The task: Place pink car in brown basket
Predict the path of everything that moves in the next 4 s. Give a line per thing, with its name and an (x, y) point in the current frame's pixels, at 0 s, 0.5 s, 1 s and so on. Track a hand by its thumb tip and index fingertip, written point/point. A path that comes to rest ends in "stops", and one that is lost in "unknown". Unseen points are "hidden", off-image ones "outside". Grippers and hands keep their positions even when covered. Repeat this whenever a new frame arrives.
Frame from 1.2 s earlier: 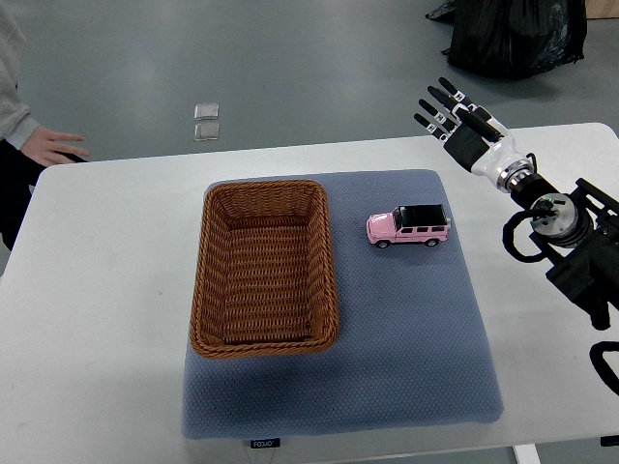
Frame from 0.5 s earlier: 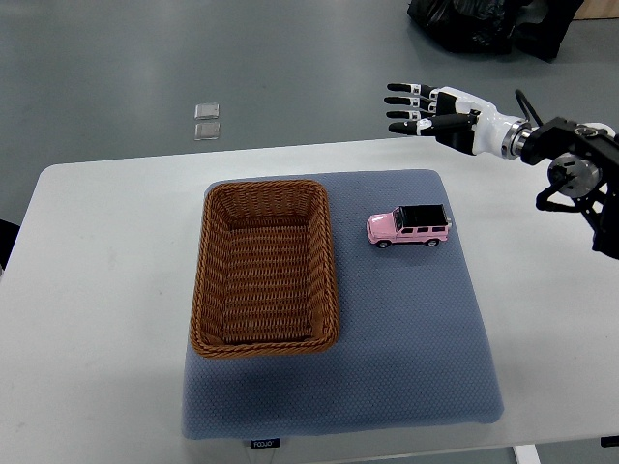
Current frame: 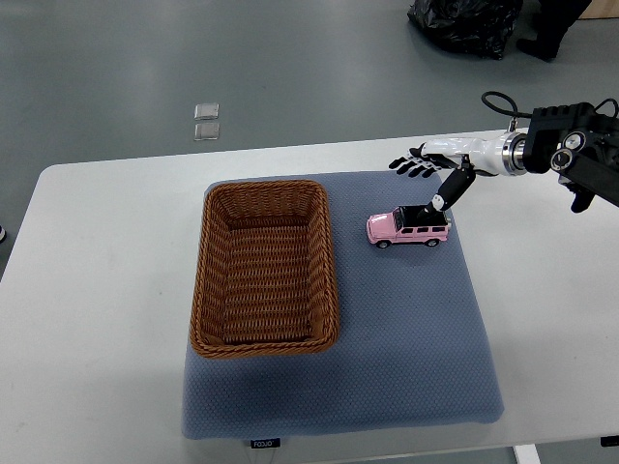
pink toy car: (408, 226) (408, 226) (410, 230) (419, 208) (396, 182) (322, 211) (263, 236) (265, 241) (266, 246)
black and white robot hand: (430, 209)/(390, 166) (411, 238)/(381, 188) (414, 239)/(387, 214) (423, 213)/(395, 191) (402, 186)/(370, 163) (326, 216)/(297, 192) (281, 229)/(255, 204) (355, 177)/(337, 147) (428, 124)/(419, 89)

